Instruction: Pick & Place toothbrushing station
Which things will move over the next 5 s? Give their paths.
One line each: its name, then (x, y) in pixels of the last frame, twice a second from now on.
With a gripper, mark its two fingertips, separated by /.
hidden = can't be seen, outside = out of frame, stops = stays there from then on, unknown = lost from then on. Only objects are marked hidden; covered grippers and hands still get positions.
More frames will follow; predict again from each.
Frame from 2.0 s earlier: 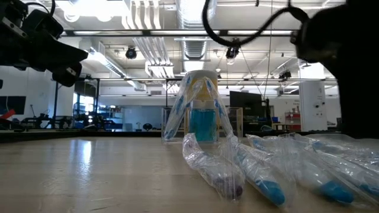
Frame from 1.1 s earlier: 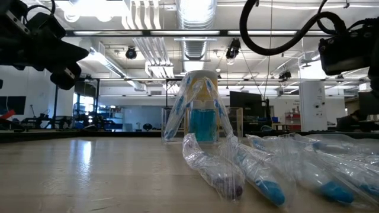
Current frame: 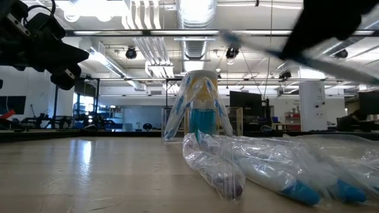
wrapped blue toothbrush: (302, 60) (247, 14) (226, 45) (223, 80) (222, 92) (220, 102) (219, 104) stops
robot's left gripper: (86, 66)/(85, 65) (86, 67)/(85, 66) (85, 68)/(85, 67) (91, 67)/(90, 67) (95, 69)/(94, 68) (96, 70)/(96, 69) (96, 70)/(96, 69) (92, 68)/(92, 67) (81, 41)/(80, 41) (64, 15)/(64, 15) outside
robot's right gripper: (285, 60)/(285, 60) outside (223, 42)/(223, 42) (214, 75)/(214, 75) (213, 94)/(213, 94) (216, 100)/(216, 100) (214, 100)/(218, 103) (226, 69)/(230, 75) (253, 53)/(253, 58) outside outside

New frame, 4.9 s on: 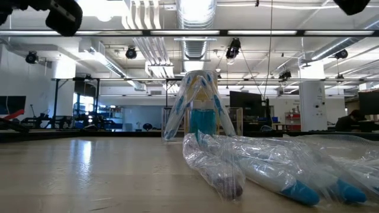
robot's left gripper: outside (83, 4)/(82, 4) outside outside outside outside outside outside (81, 4)/(79, 3) (80, 10)/(77, 9) (81, 7)/(79, 6)

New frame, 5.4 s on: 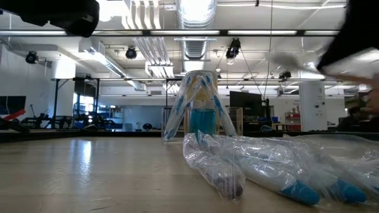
wrapped orange toothbrush: (348, 78) (286, 40) (254, 28) (245, 23) (233, 20) (223, 19) (211, 19) (180, 21) (171, 73) (175, 102) (179, 103)
robot's left gripper: (90, 3)/(88, 2) outside outside outside outside outside outside outside (176, 53)/(176, 52) (182, 81)/(182, 81) (179, 84)/(182, 82)
robot's right gripper: (321, 70)/(321, 70) outside outside outside outside outside outside outside/(216, 0) (245, 2)/(242, 13) (247, 16)/(247, 17) (248, 16)/(247, 16)

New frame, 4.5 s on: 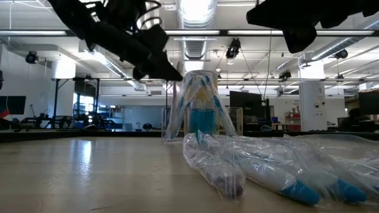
wrapped orange toothbrush: (175, 102) (179, 103) (183, 104) stops
wrapped dark purple toothbrush: (335, 157) (335, 157) (335, 157) (335, 157) (335, 157) (335, 157) (335, 157) (322, 129) (327, 41) hidden (302, 12)
wrapped blue toothbrush: (326, 166) (326, 166) (326, 166) (326, 166) (326, 166) (326, 166) (320, 164) (317, 166) stops
wrapped blue toothbrush: (304, 169) (304, 169) (304, 169) (304, 169) (304, 169) (304, 169) (302, 169) (297, 169) stops
robot's left gripper: (182, 78)/(182, 78) (179, 87)/(182, 85) (154, 56)/(157, 46) (87, 28)/(86, 26) (72, 45)/(72, 45) (71, 46)/(71, 46) (67, 47)/(67, 47) (68, 43)/(67, 43) (72, 40)/(71, 40) (78, 37)/(77, 36) (82, 39)/(81, 39)
robot's right gripper: (248, 18)/(248, 18) (247, 15)/(247, 16) (248, 17)/(248, 18) (274, 68)/(274, 69) (338, 76)/(338, 82) (300, 120)/(313, 133) (320, 173)/(328, 170) (324, 150)/(324, 150) outside outside outside

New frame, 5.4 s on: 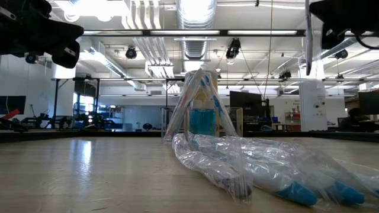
wrapped dark purple toothbrush: (310, 21) (300, 17) (256, 25) (226, 64) (224, 95) (224, 102) stops
robot's left gripper: (82, 40)/(81, 39) (88, 44)/(87, 43) (88, 44)/(87, 43) (88, 43)/(87, 43) (88, 43)/(87, 42) (88, 44)/(87, 43) (88, 44)/(87, 43) (86, 43)/(85, 42) (78, 34)/(77, 34) (85, 31)/(83, 30) (84, 41)/(82, 39)
robot's right gripper: (310, 7)/(310, 7) (306, 15)/(306, 16) (253, 14)/(253, 14) (218, 46)/(218, 46) (218, 80)/(218, 80) (220, 92)/(220, 92) (221, 72)/(227, 77) (275, 32)/(276, 41) (321, 12)/(321, 13) (306, 26)/(306, 27) (269, 115)/(277, 121)

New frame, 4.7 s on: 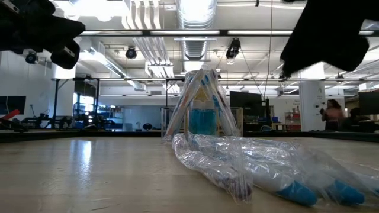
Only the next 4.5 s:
wrapped blue toothbrush: (317, 166) (317, 166) (317, 166) (313, 166) (313, 159) (320, 121) (310, 40) (281, 3) (244, 2) (207, 2)
wrapped blue toothbrush: (296, 169) (296, 169) (296, 169) (286, 168) (281, 167) stops
robot's left gripper: (84, 37)/(82, 35) (84, 42)/(82, 40) (84, 43)/(82, 42) (83, 43)/(81, 41) (83, 44)/(81, 42) (84, 41)/(82, 40) (78, 28)/(76, 26) (116, 6)/outside outside outside
robot's right gripper: (283, 55)/(285, 65) (261, 126)/(271, 128) (257, 142)/(268, 142) (243, 138)/(257, 141) (264, 164)/(270, 161) (306, 148)/(306, 148) outside outside outside outside

